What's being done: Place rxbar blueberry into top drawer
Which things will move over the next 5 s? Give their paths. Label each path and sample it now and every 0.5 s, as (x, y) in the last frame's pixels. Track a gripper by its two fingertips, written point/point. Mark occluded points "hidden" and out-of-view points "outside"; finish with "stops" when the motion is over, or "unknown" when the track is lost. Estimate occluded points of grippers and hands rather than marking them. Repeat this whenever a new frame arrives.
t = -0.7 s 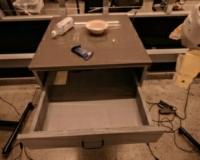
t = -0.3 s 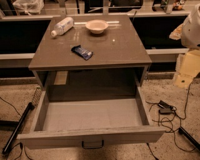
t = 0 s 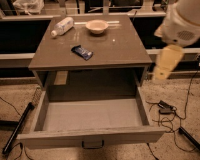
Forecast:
dark blue rxbar blueberry bar: (82, 52) (82, 52) (82, 52) (82, 52) (82, 52) (82, 52) (82, 53) (79, 54) (80, 54) (82, 55) (98, 62)
robot gripper: (157, 82)/(155, 34) (116, 70)/(118, 30) (96, 64)/(100, 31) (85, 62)/(91, 33) (76, 63)/(87, 39) (74, 63)/(86, 42) (76, 60)/(83, 49) (76, 59)/(80, 52) (79, 59)/(81, 53) (84, 59)/(85, 54) (102, 64)/(102, 60)

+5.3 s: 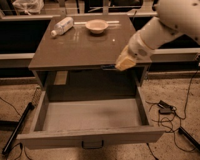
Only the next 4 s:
dark blue rxbar blueberry bar: (112, 67) (113, 73) (111, 80) (108, 88) (107, 94) (107, 97) (109, 98) (111, 101) (114, 109)
robot gripper: (118, 69)/(117, 65) (118, 73)/(117, 69) (116, 80)/(115, 77) (113, 89)/(112, 85) (111, 95)/(110, 91) (111, 98)/(110, 94) (112, 99)/(112, 95) (114, 100)/(113, 96) (114, 103)/(112, 95)

